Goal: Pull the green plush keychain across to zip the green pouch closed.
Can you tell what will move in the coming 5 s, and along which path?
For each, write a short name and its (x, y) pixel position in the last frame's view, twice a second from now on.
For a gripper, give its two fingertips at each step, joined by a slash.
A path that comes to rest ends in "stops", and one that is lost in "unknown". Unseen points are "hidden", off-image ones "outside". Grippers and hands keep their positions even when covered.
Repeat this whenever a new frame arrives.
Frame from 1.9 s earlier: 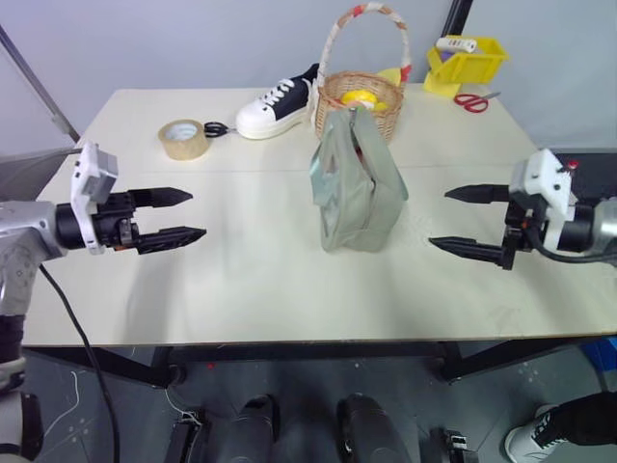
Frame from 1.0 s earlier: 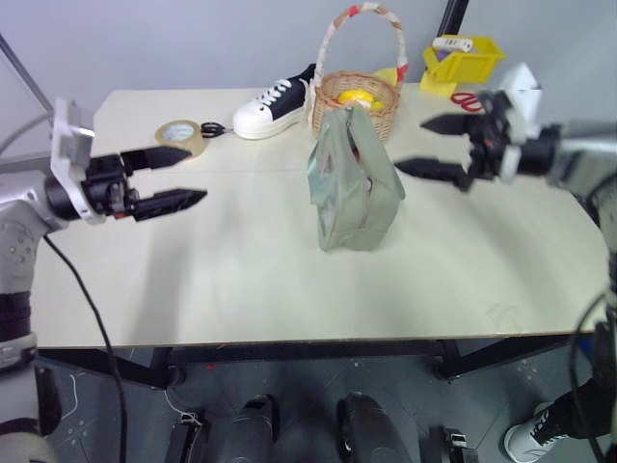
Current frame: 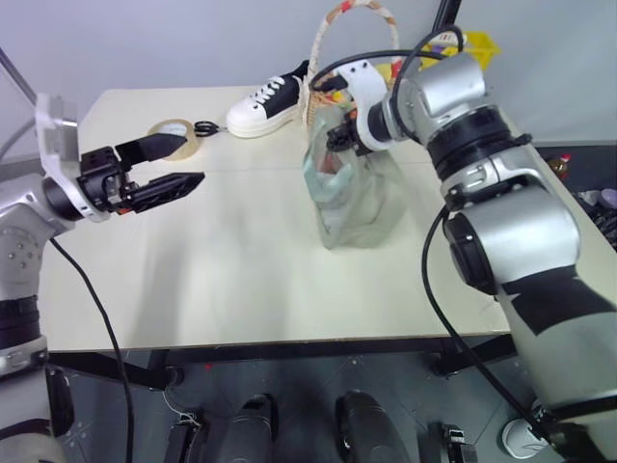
green pouch with clear window: (354, 177) (326, 159) (305, 228) (297, 238) (299, 236) (300, 235) (303, 235) stops
green plush keychain: hidden (248, 107) (216, 201) (203, 219) (206, 217) (207, 220) (210, 220) (211, 209) (211, 207) stops
left gripper: (187, 140)/(205, 176) (188, 140)/(204, 176) (196, 145)/(210, 180) (196, 143)/(211, 180) (201, 148)/(214, 184) (202, 149)/(214, 186) (198, 205)/(206, 244) (196, 210)/(213, 245) (191, 199)/(205, 225) (204, 201)/(209, 209) (205, 200)/(208, 203)
right gripper: (328, 135)/(326, 146) (317, 130)/(313, 137) (298, 206)/(293, 211) (289, 231)/(284, 236) (317, 181)/(317, 228) (358, 212)/(355, 228) (368, 222)/(364, 228) stops

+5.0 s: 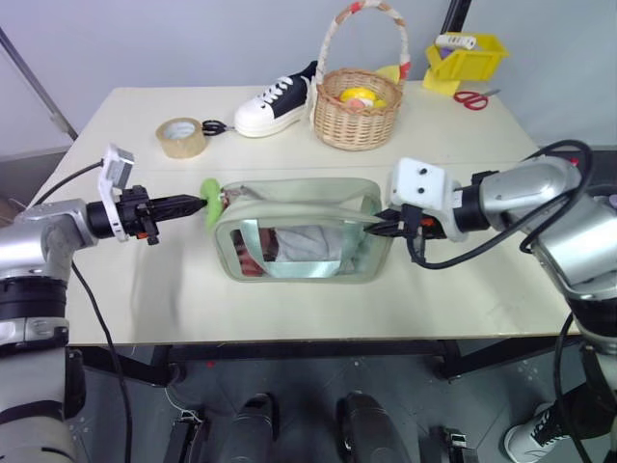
green pouch with clear window: (303, 231) (303, 231) (303, 231) (303, 231) (303, 231) (303, 231) (307, 233) (320, 241) (313, 242) stops
green plush keychain: (211, 203) (242, 170) (284, 188) (284, 188) (282, 189) (282, 187) (286, 186) (301, 187) (309, 178) (309, 185) (315, 187)
left gripper: (205, 200)/(208, 203) (233, 164)/(235, 167) (255, 168)/(264, 191) (226, 195)/(232, 220) (230, 224)/(233, 227) (231, 220)/(233, 223) (234, 220)/(237, 224) (241, 221)/(246, 227) (234, 222)/(239, 228) stops
right gripper: (366, 224)/(362, 230) (366, 224)/(362, 229) (365, 223)/(362, 228) (366, 223)/(362, 229) (357, 209)/(349, 225) (314, 155)/(297, 201) (283, 198)/(279, 203) (297, 198)/(291, 211) (305, 182)/(294, 220) (302, 198)/(298, 204) (306, 201)/(302, 207)

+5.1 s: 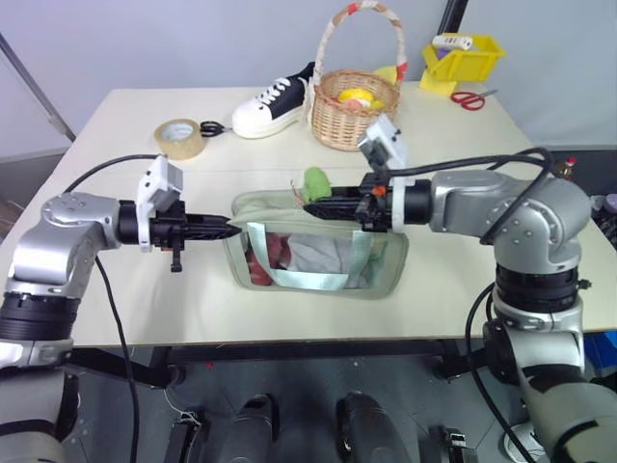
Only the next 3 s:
green plush keychain: (316, 187) (325, 187) (384, 178) (464, 233) (429, 274) (416, 285) (407, 293)
left gripper: (238, 225)/(242, 231) (237, 226)/(241, 232) (236, 229)/(240, 234) (241, 232)/(245, 238) (242, 232)/(246, 241) (237, 220)/(243, 244) (224, 205)/(230, 243)
right gripper: (307, 202)/(303, 207) (322, 193)/(319, 198) (391, 182)/(389, 187) (468, 233)/(465, 238) (434, 261)/(429, 270) (438, 228)/(425, 253) (439, 202)/(419, 240)

